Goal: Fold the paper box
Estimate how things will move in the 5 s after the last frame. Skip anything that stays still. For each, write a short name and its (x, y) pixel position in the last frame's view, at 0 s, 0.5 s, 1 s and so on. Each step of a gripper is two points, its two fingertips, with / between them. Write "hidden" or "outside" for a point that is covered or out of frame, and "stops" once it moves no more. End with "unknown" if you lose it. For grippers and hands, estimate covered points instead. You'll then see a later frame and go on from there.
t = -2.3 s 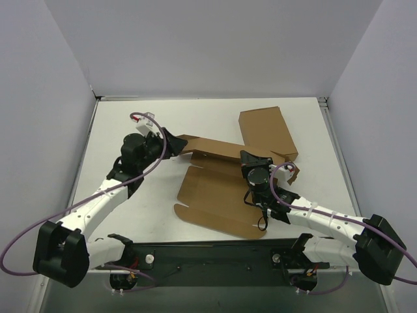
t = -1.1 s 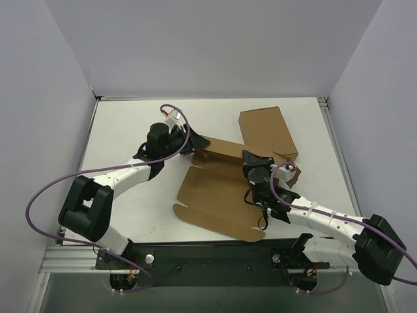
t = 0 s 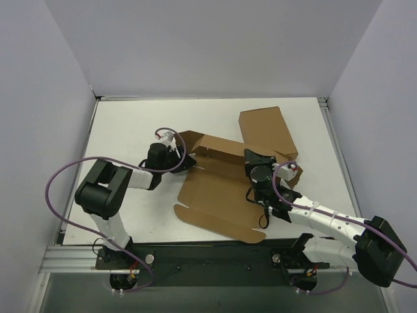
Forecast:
unfolded brown cardboard box blank: (229, 185) (231, 185) (233, 184) (232, 184) (230, 186) (230, 186) (234, 190) (238, 194) (242, 197) (246, 198) (247, 199)
robot's left gripper: (187, 163)/(196, 161) (197, 159)/(205, 159) (207, 164)/(213, 164) (192, 160)/(199, 160) (163, 134)/(173, 135) (174, 136)/(183, 134) (186, 147)/(195, 146) (189, 151)/(197, 149) (198, 158)/(206, 160) (196, 161)/(205, 163) (195, 170)/(204, 174)

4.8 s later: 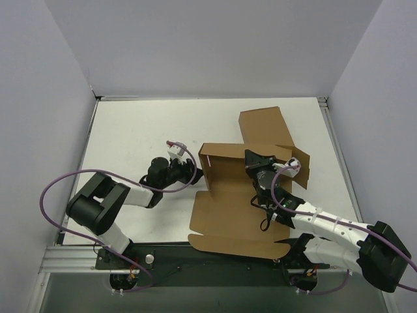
unfolded brown cardboard box blank: (246, 198) (248, 202) (250, 206) (251, 207) (251, 207) (251, 207) (251, 207) (251, 206) (250, 205) (250, 203) (249, 201)
robot's left gripper: (196, 167)/(205, 171) (196, 170)/(205, 176) (204, 172)/(212, 179) (205, 170)/(215, 179) (205, 169)/(217, 179) (206, 169)/(217, 180) (209, 169)/(220, 181) (211, 165)/(222, 177) (211, 164)/(222, 177) (213, 163)/(223, 174) (217, 165)/(222, 170)
robot's right gripper: (247, 150)/(248, 152) (254, 159)/(255, 160) (260, 165)/(261, 166) (262, 166)/(263, 167) stops

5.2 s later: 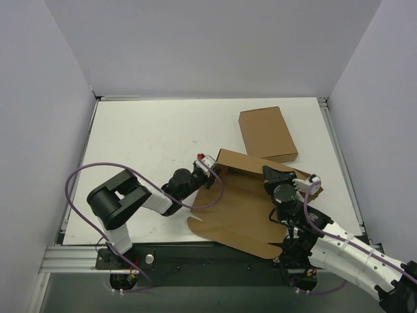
unfolded brown cardboard box blank: (248, 201) (236, 199) (225, 193) (223, 194) (221, 195) (218, 192) (219, 187) (217, 180) (214, 179) stops
robot's left gripper: (217, 165)/(221, 168) (208, 161)/(210, 163) (194, 160)/(195, 160) (195, 160)/(197, 161) (196, 164)/(201, 168) (195, 159)/(203, 166) (196, 158)/(203, 164) (196, 160)/(203, 165) (196, 174)/(203, 178) (190, 123)/(203, 127) (197, 121)/(209, 128)
robot's right gripper: (264, 167)/(265, 169) (259, 166)/(273, 176) (270, 168)/(295, 173) (275, 176)/(300, 179) (277, 181)/(288, 181) (276, 182)/(285, 182) (271, 183)/(287, 183) (266, 182)/(292, 181) (281, 167)/(309, 173) (256, 165)/(283, 169) (250, 160)/(276, 164)

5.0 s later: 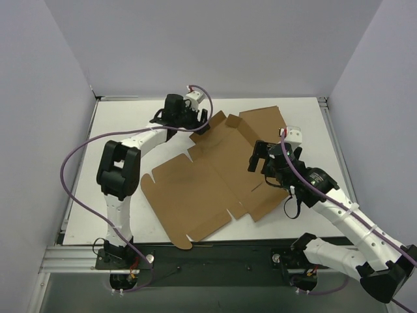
unfolded brown cardboard box blank: (214, 179) (215, 179) (211, 184) (207, 182) (210, 185) (220, 188) (234, 190) (235, 193) (236, 194) (244, 195) (249, 196)
robot's left gripper: (197, 120)/(209, 127) (213, 128)/(214, 129) (192, 136)/(192, 136) (176, 134)/(176, 134) (178, 139)/(178, 139) (174, 147)/(174, 147) (165, 150)/(180, 156) (145, 154)/(160, 154) (163, 169)/(176, 170) (175, 171)/(187, 175) (180, 175)/(191, 179)
robot's right gripper: (251, 159)/(277, 164) (248, 164)/(272, 170) (234, 148)/(250, 164) (227, 131)/(232, 153) (235, 121)/(238, 143) (237, 128)/(237, 139) (230, 138)/(231, 140) (232, 145)/(233, 147) (234, 147)/(234, 149) (238, 147)/(238, 149) (240, 148)/(240, 150)

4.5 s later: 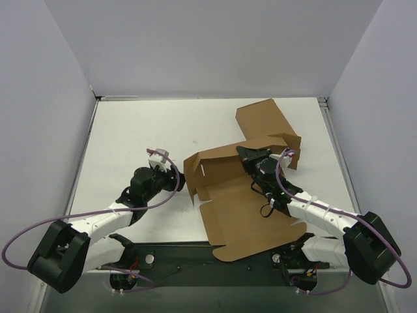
unfolded brown cardboard box blank: (245, 195) (249, 196) (251, 195) (251, 195) (252, 196) (254, 197) (254, 197) (254, 196) (255, 196) (256, 196) (259, 198)
robot's left gripper: (175, 172)/(188, 175) (180, 175)/(191, 180) (181, 177)/(192, 181) (177, 172)/(189, 177) (184, 163)/(197, 170) (190, 163)/(204, 172) (195, 164)/(209, 173) (190, 160)/(205, 169) (166, 162)/(182, 165) (186, 188)/(200, 193) (199, 188)/(211, 194)

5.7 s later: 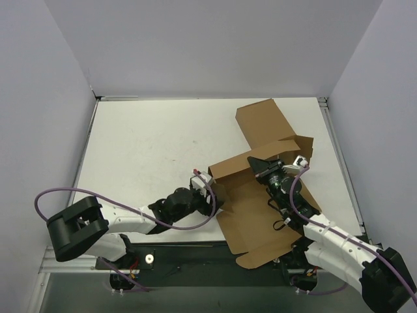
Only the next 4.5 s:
unfolded brown cardboard box blank: (263, 200) (265, 204) (265, 205) (263, 205) (262, 206) (258, 206) (247, 207) (231, 210) (218, 214) (211, 220)
robot's left gripper: (211, 191)/(223, 201) (216, 191)/(228, 202) (221, 188)/(233, 199) (219, 186)/(232, 197) (217, 183)/(229, 191) (217, 181)/(219, 183) (209, 176)/(211, 177) (201, 171)/(203, 172) (199, 173)/(200, 174) (198, 177)/(199, 178)
robot's right gripper: (249, 157)/(250, 159) (255, 164)/(256, 165) (258, 165)/(259, 166) (258, 165)/(259, 166) (259, 166)/(259, 167) (259, 166)/(260, 167) (254, 166)/(262, 176) (236, 177)/(251, 184) (233, 184)/(253, 178) (230, 188)/(250, 171)

